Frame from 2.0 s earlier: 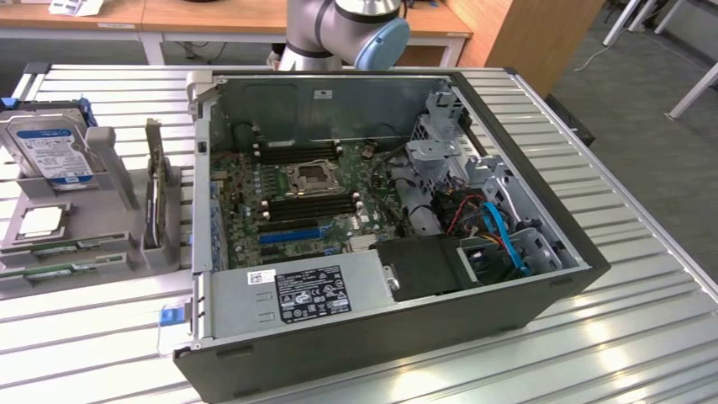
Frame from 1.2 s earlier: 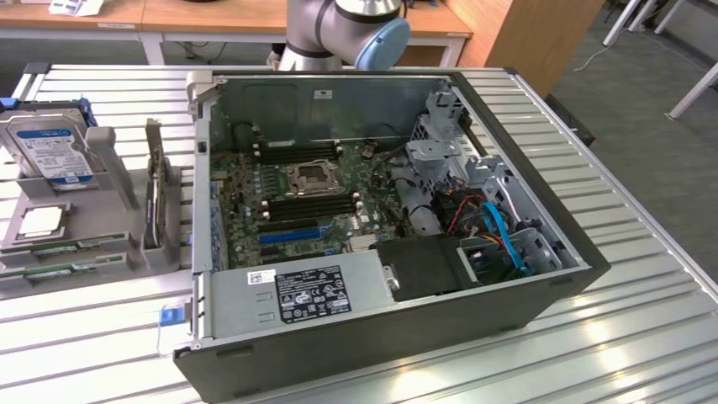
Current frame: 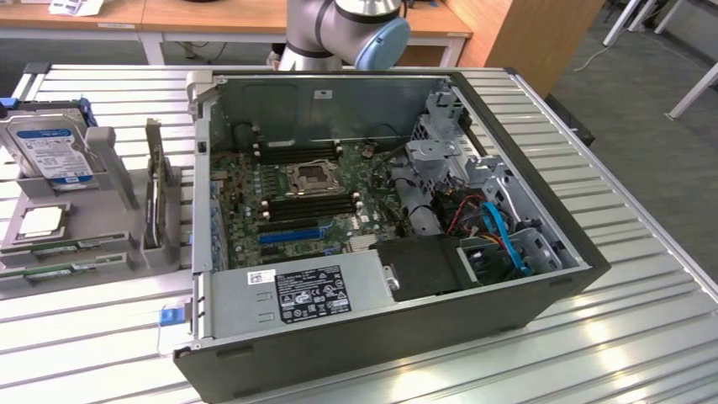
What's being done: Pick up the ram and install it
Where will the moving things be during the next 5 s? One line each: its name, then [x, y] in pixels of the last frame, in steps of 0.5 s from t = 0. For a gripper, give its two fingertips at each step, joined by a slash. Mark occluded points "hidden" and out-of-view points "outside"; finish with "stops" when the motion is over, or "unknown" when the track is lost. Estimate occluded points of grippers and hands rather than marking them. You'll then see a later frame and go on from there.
black robot gripper: outside outside outside outside [0, 146]/[3, 145] [0, 149]/[5, 147] [0, 151]/[6, 150] [0, 154]/[8, 153] [1, 157]/[11, 156] [2, 159]/[12, 158] [3, 162]/[14, 161]

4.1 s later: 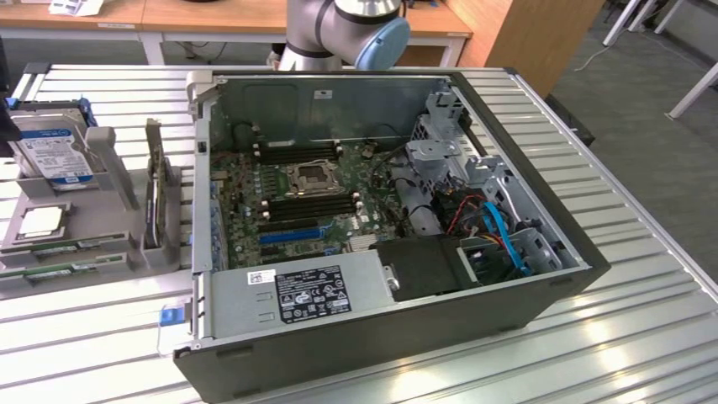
black robot gripper: [1, 157]/[11, 156] [2, 160]/[13, 159] [3, 163]/[14, 162] [5, 166]/[16, 165] [6, 169]/[19, 168] [8, 171]/[20, 170] [10, 175]/[23, 173] [12, 177]/[25, 176] [14, 179]/[26, 178] [16, 182]/[28, 181] [17, 184]/[30, 183]

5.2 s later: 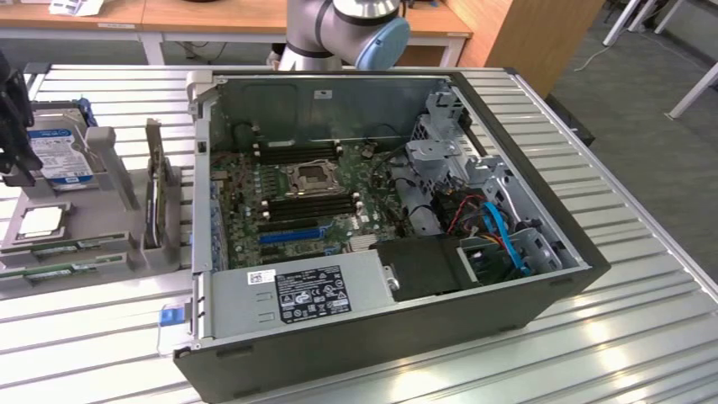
black robot gripper: [18, 185]/[30, 184] [19, 188]/[32, 187] [21, 191]/[34, 190] [23, 194]/[36, 193] [24, 196]/[38, 195] [26, 199]/[40, 198] [28, 201]/[42, 200] [30, 203]/[43, 202] [31, 205]/[45, 204] stops

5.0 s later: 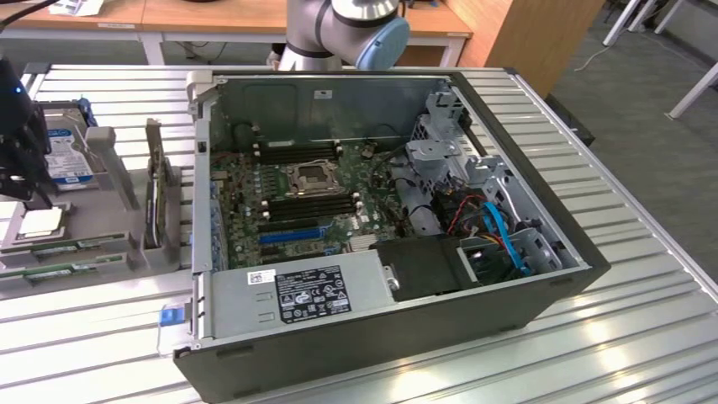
black robot gripper: [35, 209]/[48, 208] [36, 211]/[49, 210] [38, 213]/[51, 212] [39, 215]/[53, 214] [40, 218]/[54, 217] stops

